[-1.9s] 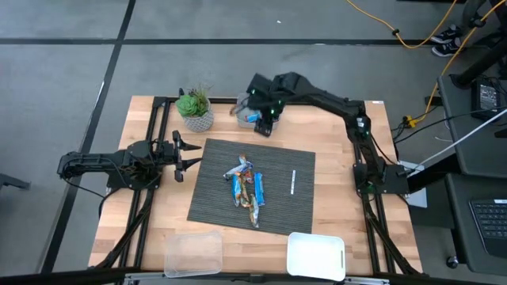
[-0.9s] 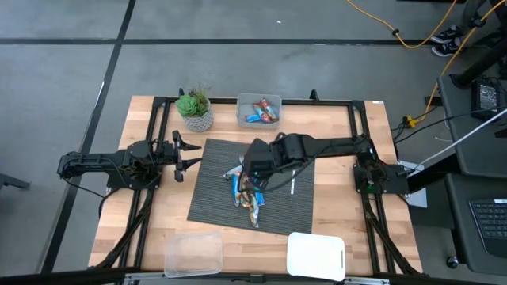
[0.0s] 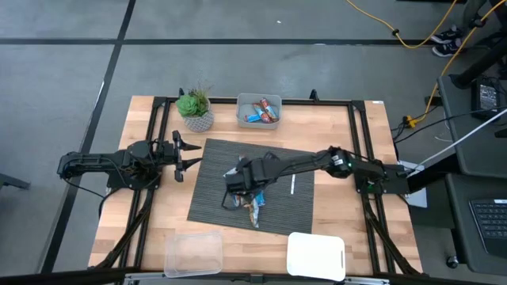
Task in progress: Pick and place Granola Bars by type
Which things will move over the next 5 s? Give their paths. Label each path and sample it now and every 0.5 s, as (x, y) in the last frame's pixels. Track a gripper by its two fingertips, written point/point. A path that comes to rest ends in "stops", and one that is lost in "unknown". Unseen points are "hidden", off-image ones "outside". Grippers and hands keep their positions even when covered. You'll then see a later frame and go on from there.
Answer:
blue granola bar: (259, 188) (259, 188) (259, 188) (259, 189) (264, 189) hidden (282, 190) (310, 227) (322, 255) (316, 266) hidden
robot's right gripper: (256, 180)/(263, 171) (255, 187)/(266, 176) (256, 195)/(266, 185) (258, 195)/(261, 191) (264, 188)/(266, 186) (268, 176)/(269, 174) (284, 191)/(285, 190) (308, 227)/(308, 225) (320, 255)/(320, 253) (318, 269)/(318, 267) (315, 262)/(315, 259)

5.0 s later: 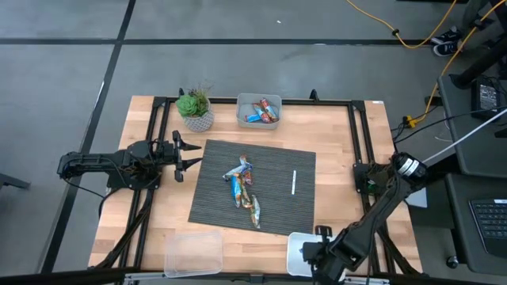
silver and green granola bar: (237, 170) (237, 170) (237, 170) (237, 170) (237, 170) (237, 170) (237, 170) (237, 170) (237, 170) (237, 169) (232, 151)
robot's right gripper: (315, 262)/(315, 259) (313, 262)/(313, 257) (312, 261)/(312, 254) (267, 223)/(268, 215) (243, 176)/(244, 166) (241, 163)/(242, 148) (243, 166)/(243, 152) (246, 173)/(245, 161) (246, 170)/(246, 166) (247, 166)/(247, 166) (241, 151)/(241, 151)

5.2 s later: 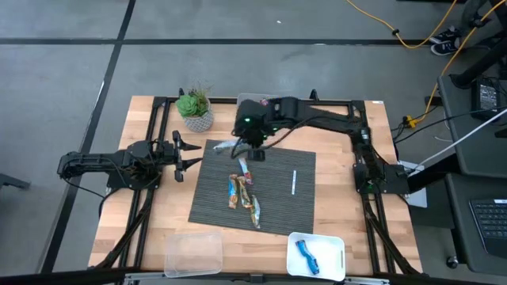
silver and green granola bar: (230, 144) (264, 135) (289, 137) (300, 190) (307, 211) (311, 229) (313, 244) (313, 249) (314, 253) (319, 253) (321, 250)
robot's right gripper: (243, 142)/(243, 142) (279, 132)/(279, 132) (307, 133)/(307, 133) (317, 183)/(317, 183) (324, 205)/(324, 205) (329, 218)/(329, 218) (323, 244)/(323, 244) (323, 251)/(323, 251) (325, 250)/(325, 249) (325, 255)/(327, 251) (316, 253)/(317, 247)

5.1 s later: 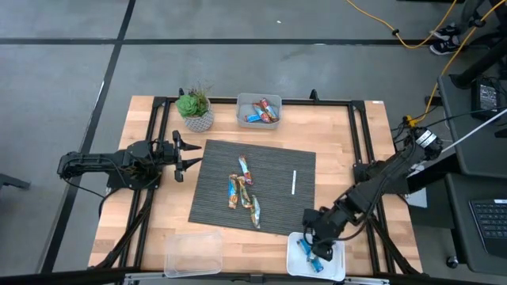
robot's right gripper: (312, 250)/(314, 244) (300, 226)/(300, 219) (284, 195)/(283, 188) (274, 170)/(273, 163) (251, 162)/(250, 155) (254, 161)/(253, 154) (250, 165)/(250, 156) (247, 167)/(247, 154) (246, 164)/(246, 151) (241, 164)/(247, 153) (242, 170)/(248, 160)

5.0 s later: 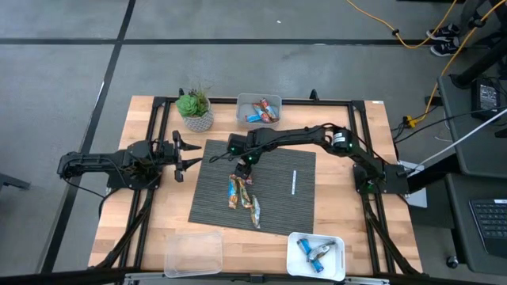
red and blue granola bar: (246, 169) hidden hidden hidden hidden (261, 162) (257, 163) (254, 162) stops
robot's left gripper: (202, 148)/(203, 158) (202, 148)/(203, 158) (202, 148)/(203, 158) (202, 148)/(203, 158) (201, 146)/(202, 156) (196, 138)/(196, 146) (198, 134)/(196, 140) (234, 142)/(232, 150) (253, 148)/(251, 159) (255, 151)/(249, 165) (254, 147)/(252, 161)
robot's right gripper: (242, 170)/(248, 160) (246, 167)/(247, 164) (253, 163)/(253, 162) (253, 153)/(253, 152) (276, 151)/(276, 150) (264, 159)/(265, 158) (257, 166)/(257, 166) (253, 160)/(253, 159) (253, 161)/(253, 160) (253, 156)/(253, 155) (252, 156)/(252, 155)

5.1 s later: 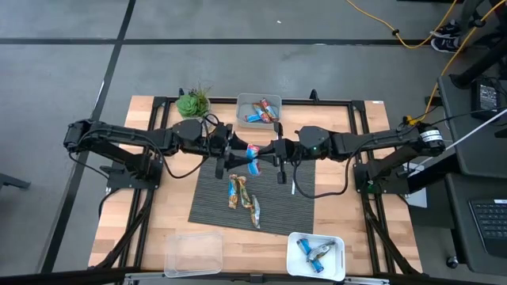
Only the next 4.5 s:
red and blue granola bar: (253, 160) (252, 161) (251, 162) (240, 177) (215, 188) (204, 215) (199, 233) (201, 244) hidden hidden
robot's left gripper: (254, 147)/(253, 159) (253, 155)/(253, 156) (253, 157)/(252, 158) (242, 173)/(242, 174) (219, 186)/(218, 187) (209, 213)/(208, 214) (206, 230)/(206, 231) (208, 244)/(208, 245) (205, 253)/(205, 254) (201, 252)/(202, 257)
robot's right gripper: (252, 156)/(252, 155) (252, 157)/(252, 155) (255, 159)/(255, 156) (284, 145)/(285, 142) stops

